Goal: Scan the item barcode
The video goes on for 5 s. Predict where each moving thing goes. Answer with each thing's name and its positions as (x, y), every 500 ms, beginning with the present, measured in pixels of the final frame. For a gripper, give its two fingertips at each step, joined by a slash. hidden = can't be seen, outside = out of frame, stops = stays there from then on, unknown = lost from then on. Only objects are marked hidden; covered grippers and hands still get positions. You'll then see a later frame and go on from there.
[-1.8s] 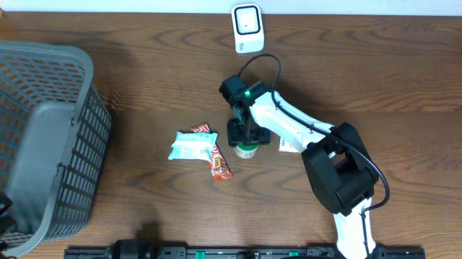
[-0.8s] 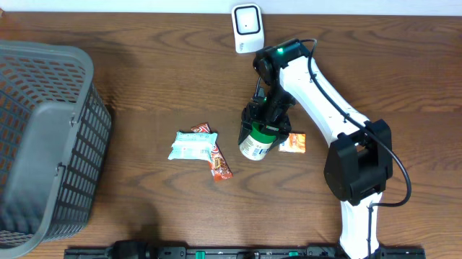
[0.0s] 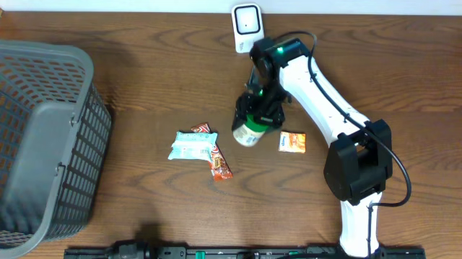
white jar with green lid: (250, 130) (253, 53) hidden hidden hidden hidden (461, 118) (451, 125) (444, 129) stops
robot's right gripper: (233, 126)/(255, 131) (239, 37)/(263, 38) outside (232, 11)/(253, 8) (239, 20)/(260, 16) (351, 52)/(375, 61) (453, 89)/outside (443, 126)/(453, 144) (450, 112)/outside (418, 46)/(448, 81) (279, 101)/(315, 105)

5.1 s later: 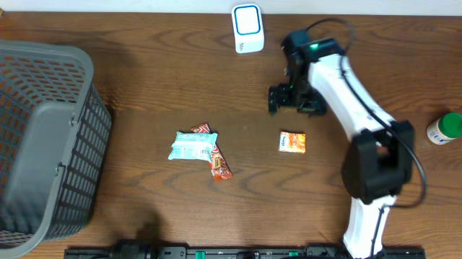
small orange packet: (292, 142) (292, 142) (293, 144) (292, 151) (290, 157) (283, 158) (268, 123) (255, 47) hidden hidden hidden
robot's left gripper: outside outside outside outside outside outside outside outside outside outside outside/(76, 258)
robot's right gripper: (274, 111)/(309, 114) (274, 134)/(307, 136) (282, 140)/(302, 141) (285, 153)/(303, 155) (275, 160)/(295, 162) (269, 159)/(290, 162) (257, 125)/(274, 128) (248, 27)/(263, 28) outside (244, 1)/(259, 1) (252, 21)/(265, 20)

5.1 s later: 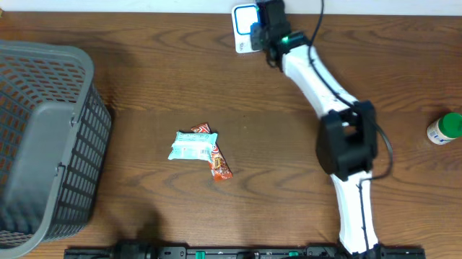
small orange packet: hidden (380, 39) (427, 88) (412, 117) hidden hidden (414, 114) stops
robot's left gripper: outside/(76, 258) (40, 225)/(92, 215) (80, 160)/(121, 154) (85, 153)/(122, 143) (86, 154)/(122, 144) (91, 160)/(127, 150) (106, 192)/(138, 186) stops
robot's right gripper: (260, 24)/(274, 23) (387, 26)/(402, 29) (427, 76)/(443, 83) (406, 98)/(433, 113) (311, 71)/(338, 81) (206, 102)/(237, 100) (198, 118)/(224, 118) (197, 135)/(211, 134) (220, 135)/(220, 135) (246, 139)/(259, 140) (202, 147)/(222, 126)

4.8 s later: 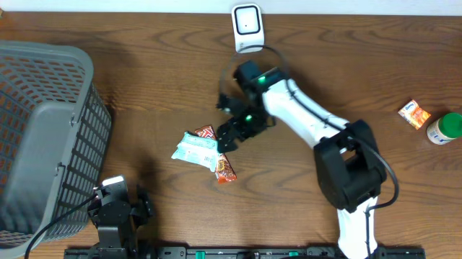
light teal pouch: (199, 151) (199, 151) (199, 151) (198, 153) (200, 155) (219, 142) (258, 108) (273, 92) hidden hidden (247, 6)
robot's right gripper: (215, 148)/(238, 134) (193, 143)/(209, 118) (181, 143)/(193, 116) (179, 158)/(188, 134) (185, 149)/(185, 149) (193, 133)/(193, 133) (255, 91)/(255, 91) (274, 69)/(274, 69) (269, 31)/(269, 31) outside outside

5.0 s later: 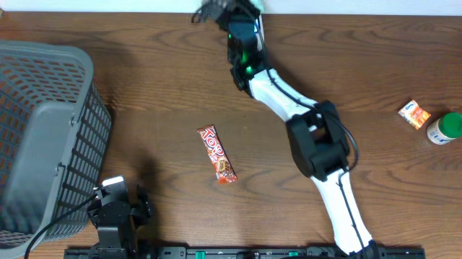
white jar with green lid: (445, 129) (445, 129) (445, 129) (445, 129) (445, 129) (448, 133) (452, 139) (455, 145) (457, 149) stops
light teal pouch: (247, 6) (239, 21) (240, 29) (272, 8) (383, 68) (445, 111) (448, 116) (444, 111) (441, 108) stops
robot's right gripper: outside (227, 13)/(227, 13) (229, 20)/(229, 20) (307, 21)/(307, 21) (417, 55)/(417, 55) outside outside (452, 96)/(460, 113) (448, 5)/outside (217, 123)/(249, 112) (208, 163)/(238, 147)

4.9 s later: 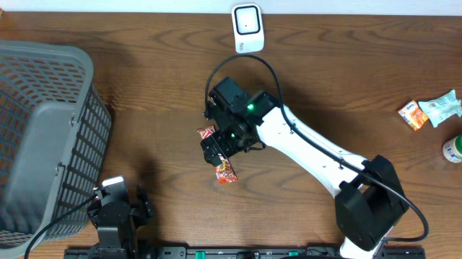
red candy bar: (217, 154) (230, 146) (243, 139) (256, 131) (265, 134) (275, 137) (284, 140) hidden hidden hidden (290, 136)
robot's right gripper: (204, 158)/(234, 142) (206, 168)/(233, 153) (217, 173)/(217, 173) (263, 131)/(263, 131) (263, 144)/(274, 138) (265, 163)/(293, 145) (270, 161)/(290, 141) (287, 150)/(287, 150) (248, 147)/(278, 132) (260, 129)/(287, 116) (280, 118)/(288, 115)

